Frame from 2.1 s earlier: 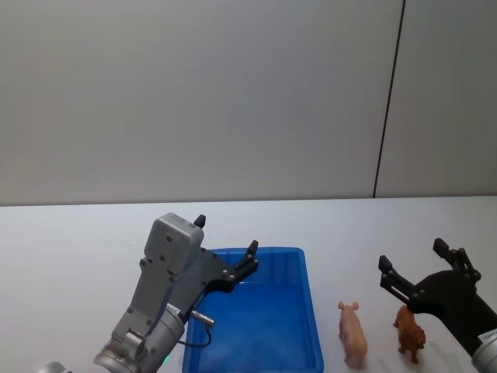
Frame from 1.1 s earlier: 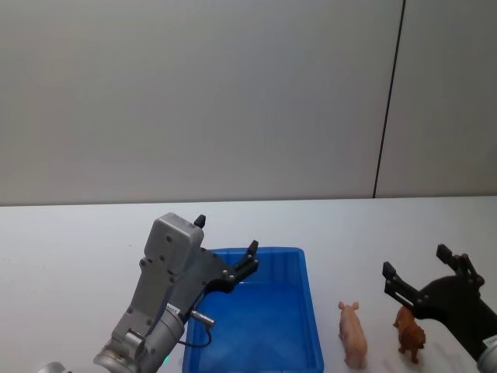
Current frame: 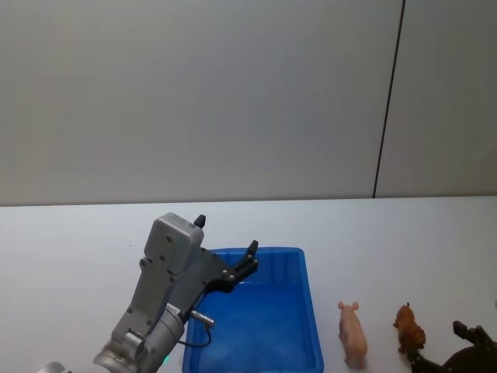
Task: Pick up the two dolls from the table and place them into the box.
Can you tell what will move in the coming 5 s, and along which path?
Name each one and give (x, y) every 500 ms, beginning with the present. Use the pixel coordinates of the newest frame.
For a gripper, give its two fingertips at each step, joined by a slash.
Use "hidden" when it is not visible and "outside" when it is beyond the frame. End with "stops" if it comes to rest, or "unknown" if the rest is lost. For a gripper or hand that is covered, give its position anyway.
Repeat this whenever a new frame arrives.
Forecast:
brown toy lion: (409, 333) (410, 332) (410, 325) (392, 306) (350, 285) (308, 265) (277, 318) (265, 343) (262, 348) stops
robot's right gripper: (410, 351)/(454, 328) (404, 348)/(442, 328) (403, 340)/(421, 331) (400, 310)/(419, 301) (372, 266)/(390, 255) (310, 270)/(326, 257) (264, 300)/(292, 274) (284, 300)/(320, 268) (324, 306)/(363, 278) (347, 333)/(387, 308) (343, 347)/(383, 326)

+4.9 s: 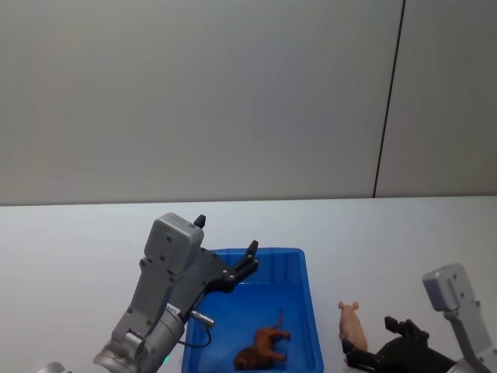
brown toy lion: (262, 348) (262, 348) (262, 348) (262, 348) (262, 348) (256, 348) (252, 348) stops
pink toy pig: (353, 335) (354, 323) (355, 312) (347, 284) (309, 264) (283, 304) (276, 336) stops
robot's left gripper: (202, 216)/(252, 241) (202, 217)/(252, 241) (202, 217)/(252, 241) (202, 216)/(252, 241) (202, 217)/(252, 241) (202, 217)/(252, 241) (202, 217)/(252, 241) (202, 217)/(252, 241) (189, 217)/(240, 242) (125, 240)/(178, 264) (89, 288)/(143, 309)
robot's right gripper: (345, 345)/(385, 323) (341, 347)/(368, 334) (349, 335)/(364, 328) (347, 294)/(363, 286) (308, 271)/(324, 262) (265, 289)/(291, 271) (270, 296)/(308, 270) (309, 299)/(347, 273) (330, 302)/(369, 276) (336, 303)/(375, 277) (338, 303)/(376, 277)

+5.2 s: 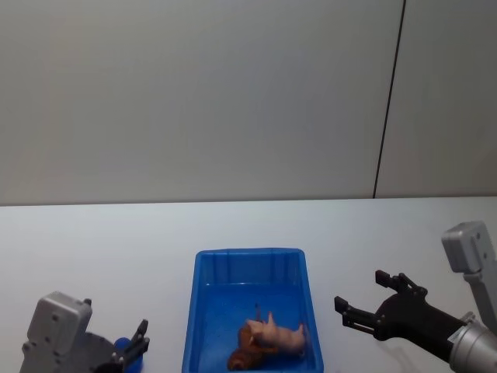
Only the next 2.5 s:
blue toy figure: (126, 358) (126, 358) (126, 358) (127, 358) (132, 335) (141, 295)
robot's left gripper: (87, 303)/(141, 323) (92, 326)/(144, 344) (97, 335)/(146, 352) (110, 343)/(153, 360) (116, 337)/(141, 348) (134, 283)/(154, 294)

